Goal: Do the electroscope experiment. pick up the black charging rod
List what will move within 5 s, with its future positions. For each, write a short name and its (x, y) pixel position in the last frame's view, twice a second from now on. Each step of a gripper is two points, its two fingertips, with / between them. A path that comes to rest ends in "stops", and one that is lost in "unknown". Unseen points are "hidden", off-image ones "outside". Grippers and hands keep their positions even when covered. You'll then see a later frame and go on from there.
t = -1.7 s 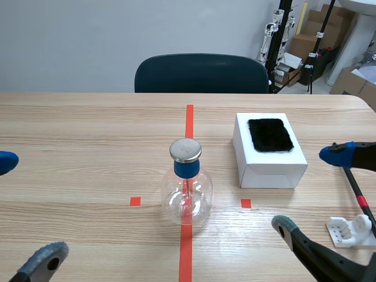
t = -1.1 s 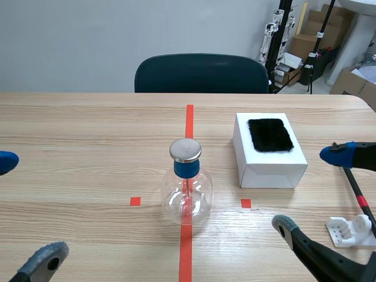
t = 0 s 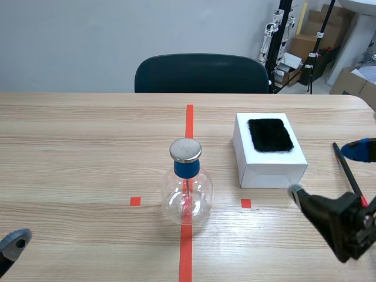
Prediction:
black charging rod with red band: (357, 190) (357, 190) (357, 190) (357, 190) (357, 190) (357, 190) (357, 190) (357, 190) (357, 190) (352, 192) (345, 195)
left gripper: (0, 167)/(29, 233) (7, 180)/(35, 241) (13, 191)/(39, 248) (24, 197)/(50, 252) (30, 202)/(56, 256) (33, 205)/(57, 262) (43, 211)/(65, 274) (45, 210)/(68, 274) (39, 205)/(65, 264) stops
right gripper: (342, 151)/(291, 188) (363, 160)/(323, 188) (375, 171)/(339, 189) (375, 181)/(335, 192) (375, 188)/(335, 195) (375, 197)/(328, 201) (372, 198)/(319, 199) (369, 198)/(315, 198) (367, 200)/(314, 201) (362, 201)/(325, 202) (356, 201)/(340, 203)

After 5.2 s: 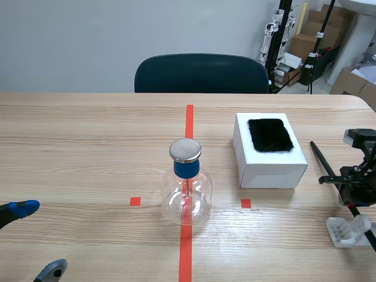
black charging rod with red band: (344, 195) (346, 187) (357, 146) (356, 81) (325, 139) (290, 167) (256, 179) (249, 200) (247, 208) stops
right gripper: (355, 201)/(342, 203) (358, 196)/(347, 197) (373, 169)/(367, 171) (375, 113)/(375, 123) (375, 154)/(375, 170) (373, 168)/(366, 186) (370, 168)/(354, 188) (360, 186)/(345, 206) (356, 193)/(342, 214) stops

